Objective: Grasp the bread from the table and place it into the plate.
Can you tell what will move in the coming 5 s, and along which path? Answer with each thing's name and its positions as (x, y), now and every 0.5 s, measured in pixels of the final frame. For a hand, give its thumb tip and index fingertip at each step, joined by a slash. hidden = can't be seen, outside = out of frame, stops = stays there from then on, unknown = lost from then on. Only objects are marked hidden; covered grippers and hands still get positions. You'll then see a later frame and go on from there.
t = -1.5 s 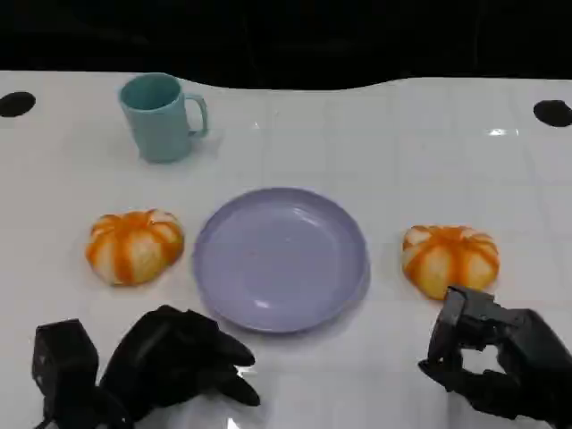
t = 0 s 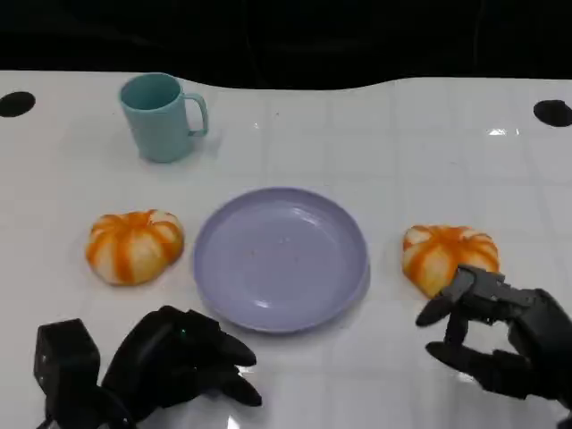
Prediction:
orange-striped bread roll: (450, 262) (450, 262) (450, 262) (450, 262) (450, 260) (447, 261) (423, 243) (395, 220) (344, 227) (309, 240) (299, 249)
hand on the right: (427, 347)/(418, 323) (459, 334)/(434, 263) (465, 321)/(432, 231) (453, 310)/(422, 223) (448, 305)/(424, 228) (441, 299)/(422, 239) (420, 281)/(399, 226) (395, 261)/(373, 207) (348, 267)/(320, 215) (314, 278)/(282, 223) (302, 288)/(268, 219)

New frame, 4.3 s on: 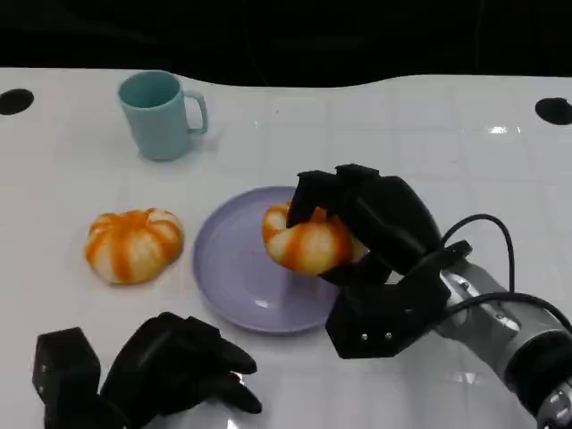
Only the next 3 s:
orange-striped bread roll: (314, 236) (303, 246) (300, 264) (301, 274) stops
hand on the right: (319, 273)/(288, 224) (307, 284)/(274, 220) (305, 291)/(273, 216) (326, 296)/(297, 221) (374, 324)/(357, 285) (414, 355)/(413, 349) (419, 361)/(427, 358)

